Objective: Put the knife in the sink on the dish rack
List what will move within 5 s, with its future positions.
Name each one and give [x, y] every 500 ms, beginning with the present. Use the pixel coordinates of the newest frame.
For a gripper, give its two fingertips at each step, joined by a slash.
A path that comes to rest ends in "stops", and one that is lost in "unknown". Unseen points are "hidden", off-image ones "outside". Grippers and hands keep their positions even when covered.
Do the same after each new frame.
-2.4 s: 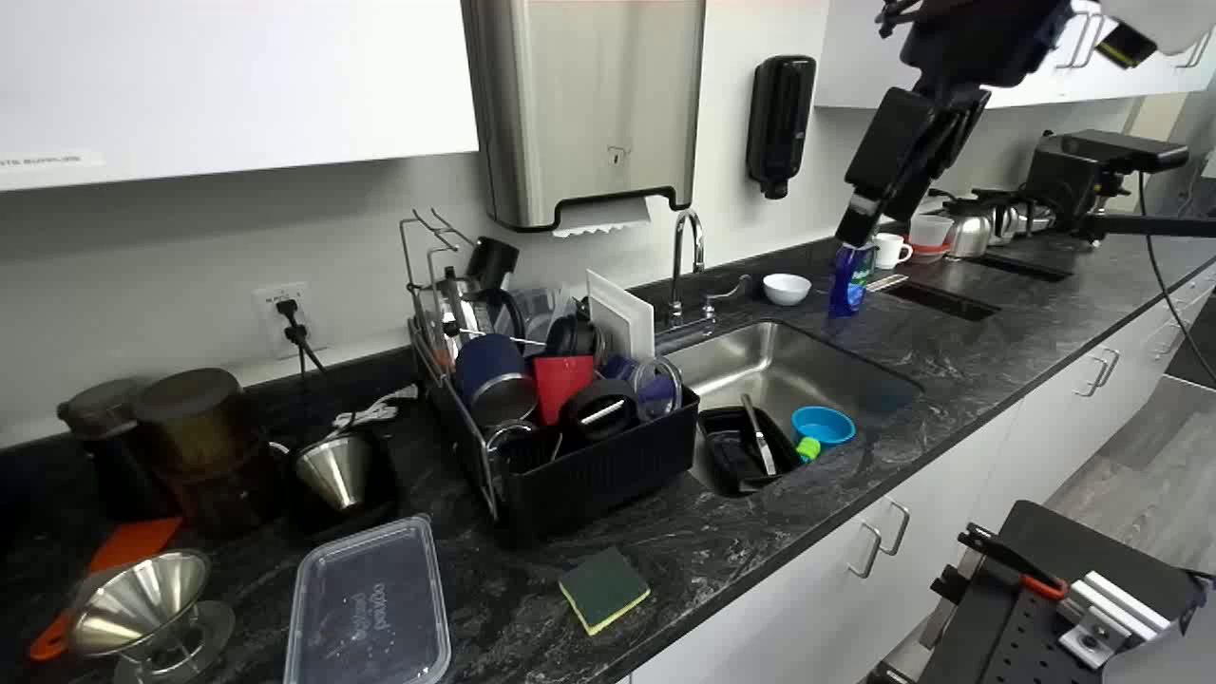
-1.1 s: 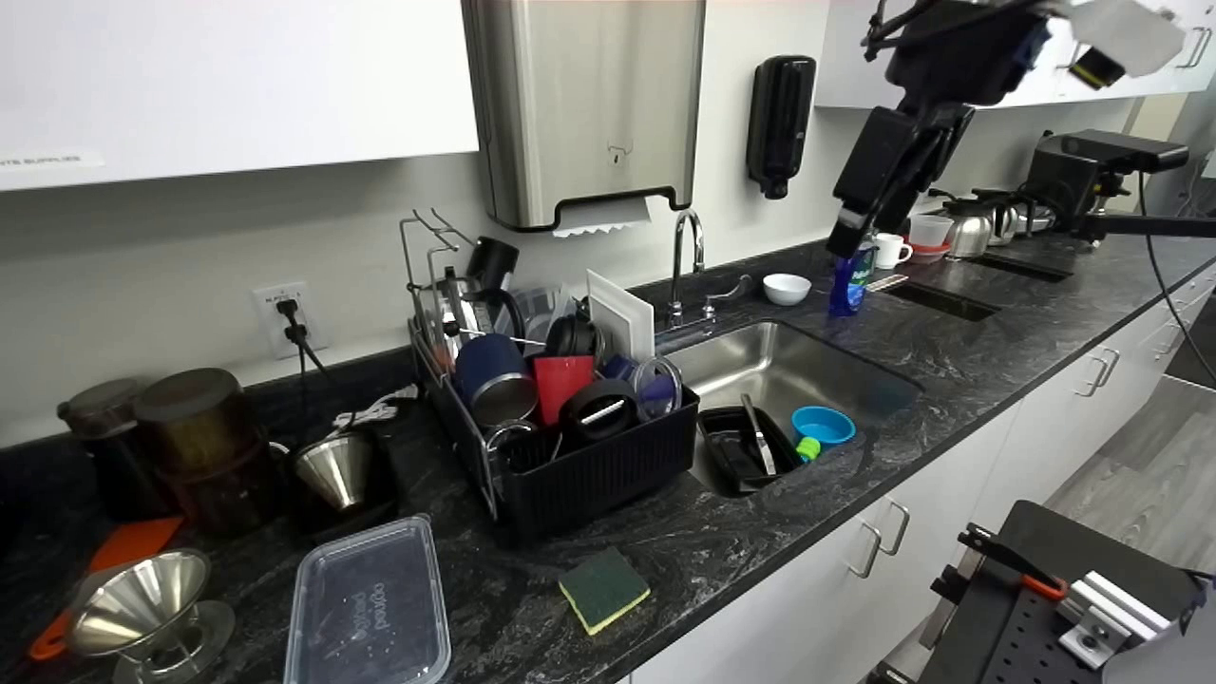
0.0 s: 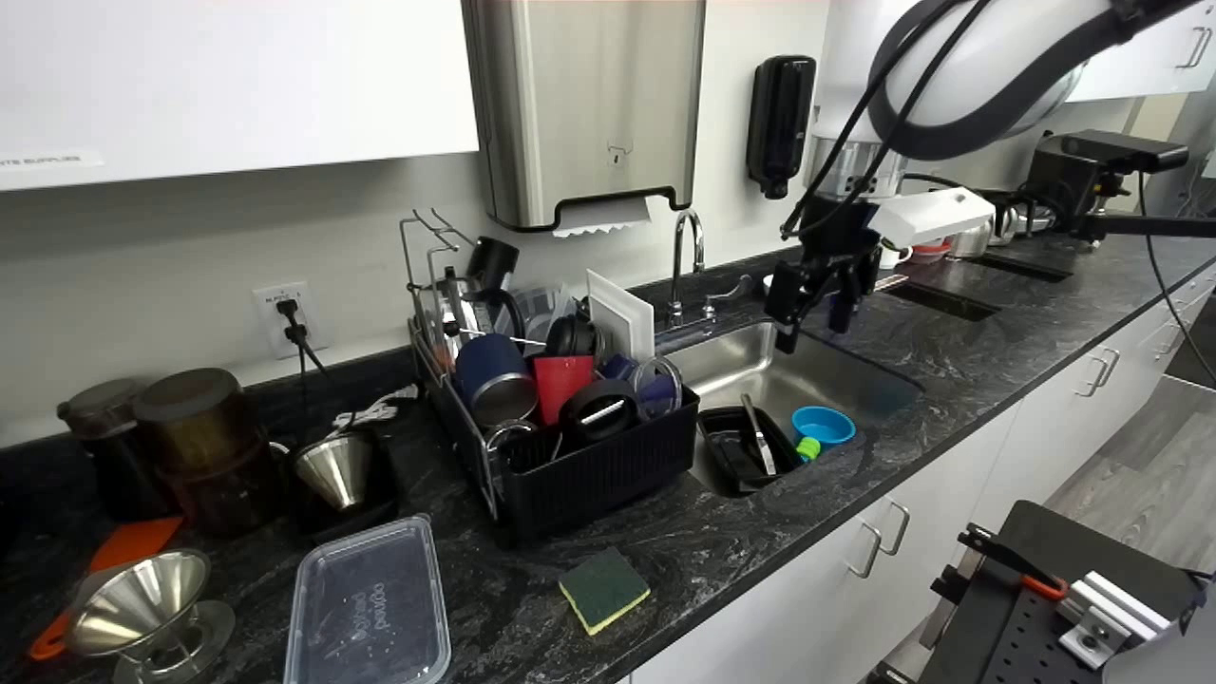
gripper: [833, 327]/[786, 347] [829, 364]/[781, 383] [799, 359]/[749, 374] [790, 358]/[739, 372] [789, 356]/[738, 368] [792, 365]/[742, 371] [794, 389]/[745, 395] [795, 394]/[747, 400] [796, 397]/[748, 404] [801, 427]/[755, 436] [796, 433]/[753, 443]

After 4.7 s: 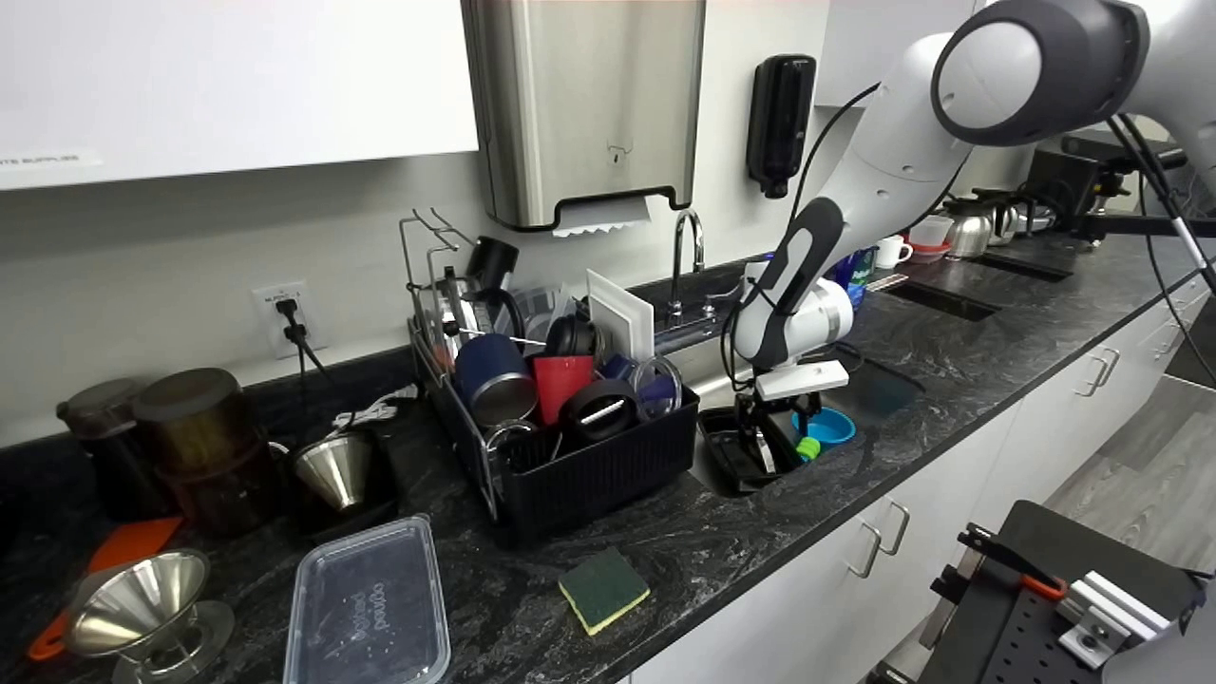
gripper: [801, 433]/[756, 443] [784, 425]/[742, 435] [773, 418]/[733, 428] [764, 424]/[726, 434] [761, 425]/[723, 435] [757, 418]/[719, 423] [758, 422]/[719, 426] [758, 419]/[720, 423] [749, 423]/[728, 426] [743, 425]/[738, 425] [747, 424]/[741, 425]

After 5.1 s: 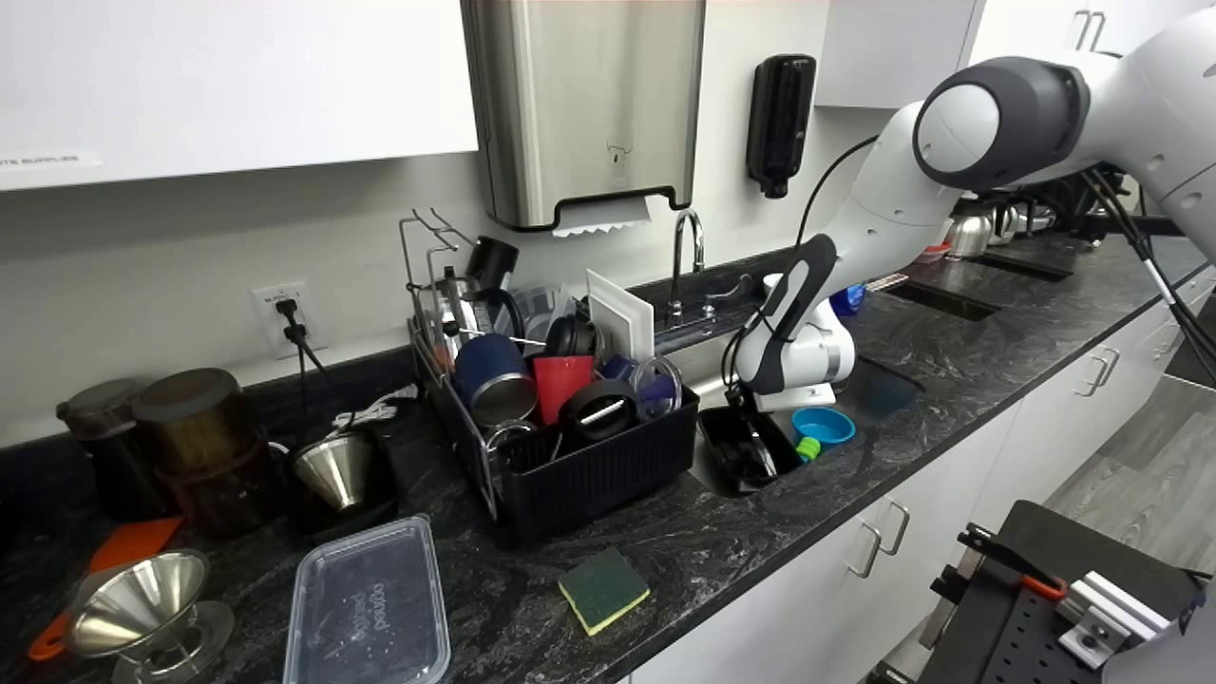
silver knife: [758, 441] [778, 437] [777, 432] [759, 414] [756, 401] [769, 397] [794, 400] [820, 404] [841, 404] [829, 399] [793, 400]
gripper: [749, 424]/[743, 425] [768, 420]/[762, 421] [771, 412]/[764, 413] [744, 383]/[738, 382] [738, 370]/[732, 369] [755, 384]/[750, 383] [767, 402]/[764, 400] [791, 411]/[790, 408] [816, 408]/[818, 403] [799, 407]/[799, 403] [765, 404]/[763, 400]

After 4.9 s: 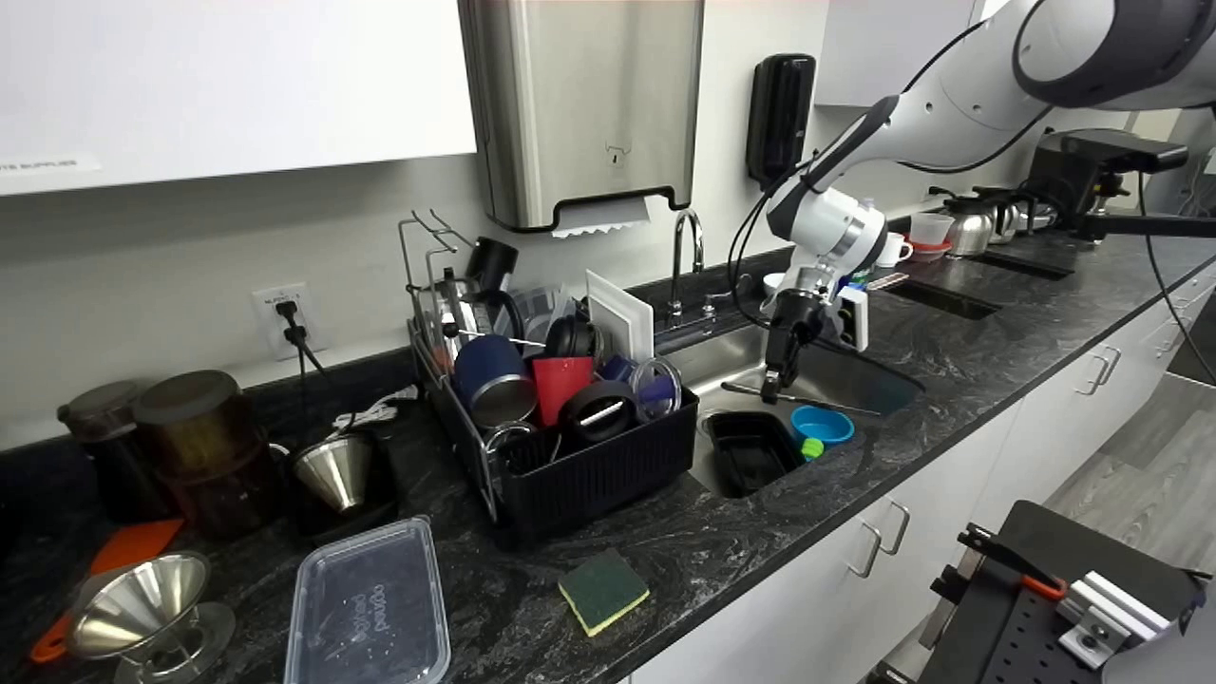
silver knife: [798, 399] [787, 402] [785, 404] [785, 405] [785, 405] [789, 386] [796, 354] [802, 322] [803, 302] [802, 285] [784, 276]
gripper: [770, 404]/[769, 401] [761, 407]/[759, 403] [762, 408]/[759, 405] [760, 410]/[757, 406] [760, 410]/[757, 406] [747, 402]/[745, 399] [741, 354]/[741, 350] [769, 321]/[773, 316] [789, 288]/[795, 284] [784, 276]/[790, 274] [774, 264]/[780, 263]

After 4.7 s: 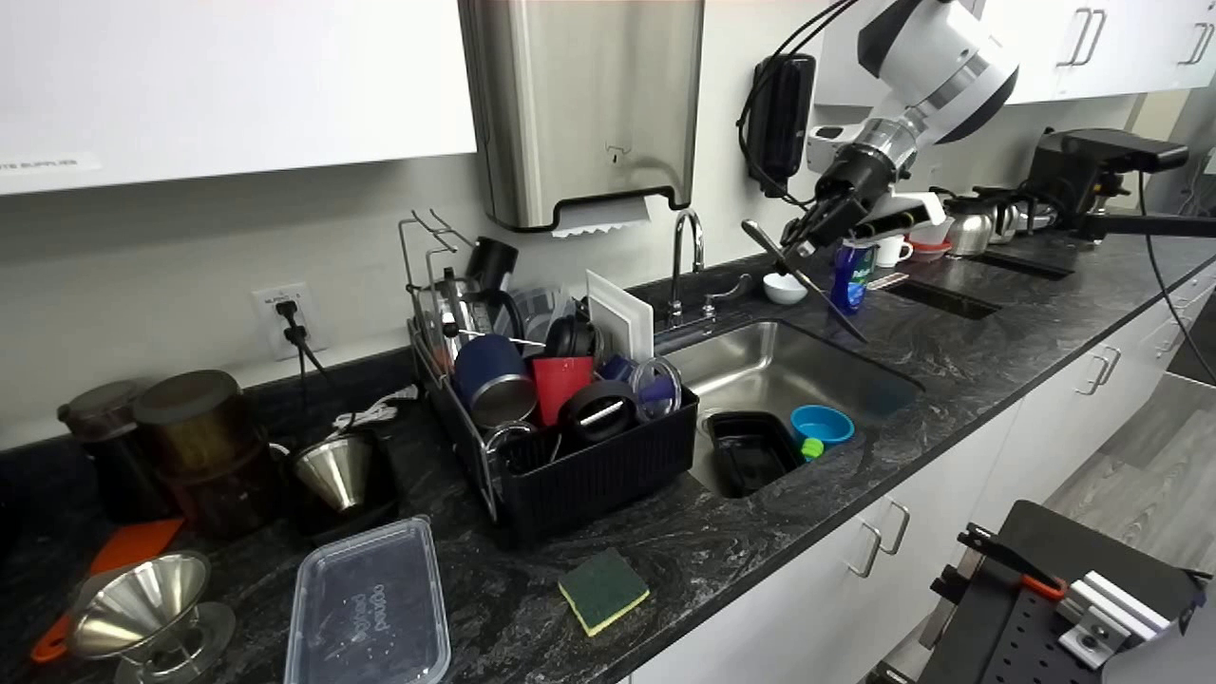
silver knife: [802, 279] [775, 274] [748, 269] [720, 268] [692, 247] [690, 251] [690, 251] [690, 251] [659, 255] [625, 275] [581, 284]
gripper: [781, 274]/[787, 273] [770, 260]/[777, 259] [748, 270]/[756, 271] [702, 262]/[707, 265] [676, 242]/[681, 246] [673, 247]/[677, 250] [673, 247]/[677, 250] [673, 247]/[677, 250] [647, 247]/[652, 251] [606, 263]/[611, 267] [565, 282]/[567, 288]

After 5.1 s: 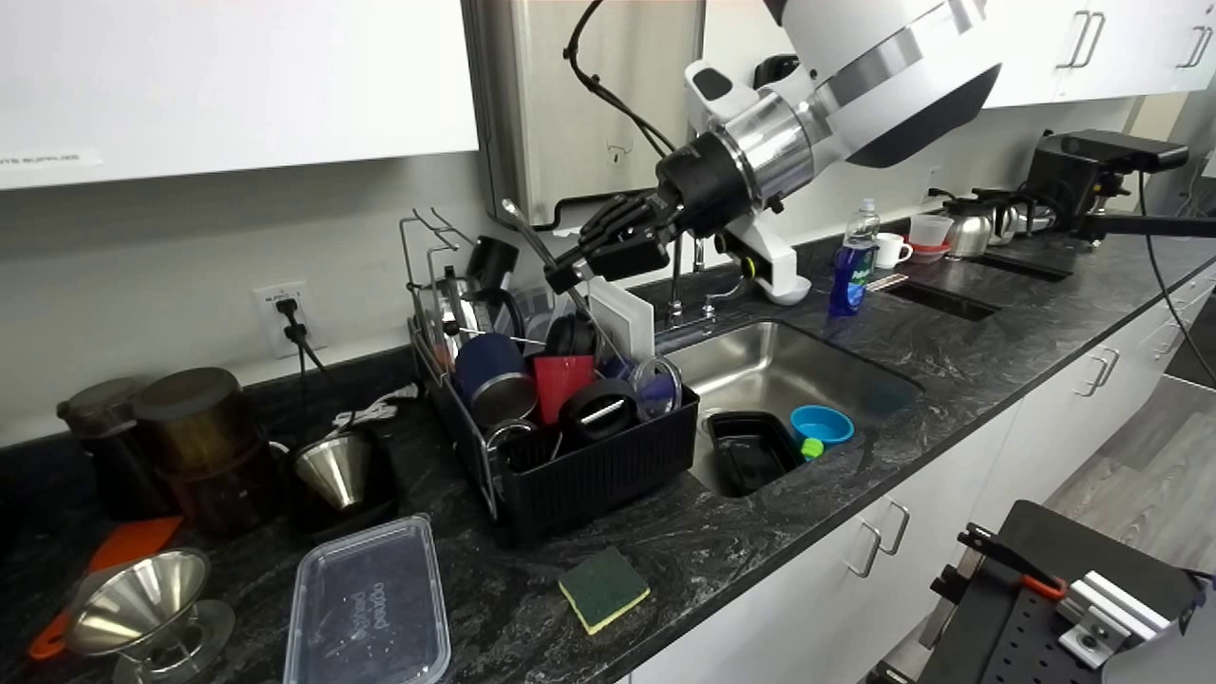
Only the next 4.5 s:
silver knife: [568, 283] [536, 313] [503, 308] [483, 307] [489, 322] [492, 341] [494, 361] [495, 381] stops
gripper: [554, 282]/[556, 288] [523, 307]/[523, 314] [475, 303]/[475, 310] [470, 304]/[470, 310] [477, 320]/[479, 326] [479, 341]/[483, 348] [476, 354]/[481, 363] [486, 382]/[493, 391] [485, 382]/[492, 391] [474, 363]/[482, 372]

